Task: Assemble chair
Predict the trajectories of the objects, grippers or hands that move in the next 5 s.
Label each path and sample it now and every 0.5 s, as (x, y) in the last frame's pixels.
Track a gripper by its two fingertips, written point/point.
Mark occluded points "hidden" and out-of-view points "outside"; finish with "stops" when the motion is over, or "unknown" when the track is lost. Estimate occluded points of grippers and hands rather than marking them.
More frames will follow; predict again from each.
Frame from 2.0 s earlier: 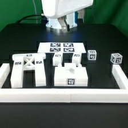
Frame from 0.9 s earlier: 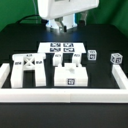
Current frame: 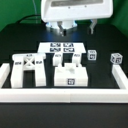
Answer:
white chair seat: (71, 75) (71, 75) (71, 75) (71, 75) (71, 75) (72, 76) (75, 76) (78, 76) (85, 78) (94, 81) (99, 82)
gripper: (67, 37)/(88, 36) (69, 55)/(90, 54) (69, 59)/(90, 58) (73, 71)/(93, 69) (73, 76)/(93, 75) (80, 76)/(87, 75) (83, 76)/(84, 76) (88, 75)/(89, 75) (102, 78)/(103, 78) (107, 81)/(108, 81) (111, 82)/(113, 82)

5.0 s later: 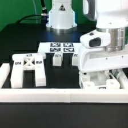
gripper: (111, 82)/(113, 82) (95, 82)/(113, 80) (92, 66)/(113, 64) (90, 62)/(111, 59) (72, 61)/(93, 60) (72, 61)/(92, 60) (66, 57)/(84, 56) (66, 57)/(85, 56) (69, 55)/(87, 54) (67, 58)/(85, 57) (67, 61)/(85, 60)

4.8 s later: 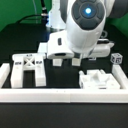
white chair leg: (77, 59) (77, 58) (77, 57) (79, 52) (81, 47) (86, 43) (87, 46) (91, 50) (96, 54) (105, 56) (114, 60)
gripper: (67, 60)/(85, 59) (69, 62)/(83, 61) (72, 62)/(80, 62) (77, 52)/(85, 51) (77, 50)/(86, 49) (82, 45)/(91, 44) (81, 46)/(91, 45) (88, 44)/(98, 43) (89, 46)/(99, 45) (104, 47)/(114, 46) (111, 51)/(122, 51)

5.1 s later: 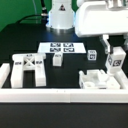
white chair seat: (99, 82) (99, 82) (99, 82) (98, 82) (99, 82) (100, 81) (101, 80) (99, 80) (98, 80) stops
white chair leg: (115, 61) (116, 66) (116, 69) (117, 71) (118, 72) (119, 72) (119, 71) (117, 70) (115, 70) stops
gripper: (112, 53)/(123, 53) (112, 58)/(123, 58) (113, 62)/(123, 61) (113, 64)/(123, 63) (115, 65)/(125, 64) (117, 62)/(127, 62) (117, 62)/(127, 62) (115, 62)/(125, 61) (112, 62)/(122, 62) (106, 64)/(127, 63) (106, 61)/outside

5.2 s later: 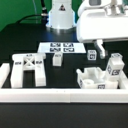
white chair seat: (97, 80) (97, 80) (97, 80) (97, 80) (97, 80) (97, 80) (99, 80) (101, 80) (103, 80) (104, 81) (104, 82)
gripper: (107, 58)/outside (107, 56)/outside (104, 58)/(126, 55) (106, 58)/(127, 54) (105, 65)/(127, 61) (108, 66)/(122, 64) (110, 66)/(120, 64) (110, 64)/(121, 64) (110, 65)/(121, 66) (110, 64)/(119, 67) (116, 65)/(122, 68)

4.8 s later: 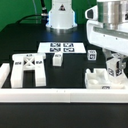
white chair leg: (115, 71) (119, 73) (119, 73) (120, 73) (120, 73) (120, 73) (119, 73) (117, 73) (117, 74) (118, 74) (119, 74)
gripper: (112, 64)/(120, 67) (118, 65)/(123, 69) (116, 64)/(123, 69) (109, 64)/outside (106, 64)/outside (105, 66)/outside (106, 67)/outside (112, 67)/(123, 67) (113, 67)/(124, 69) (116, 66)/(125, 70) (117, 66)/(125, 71)

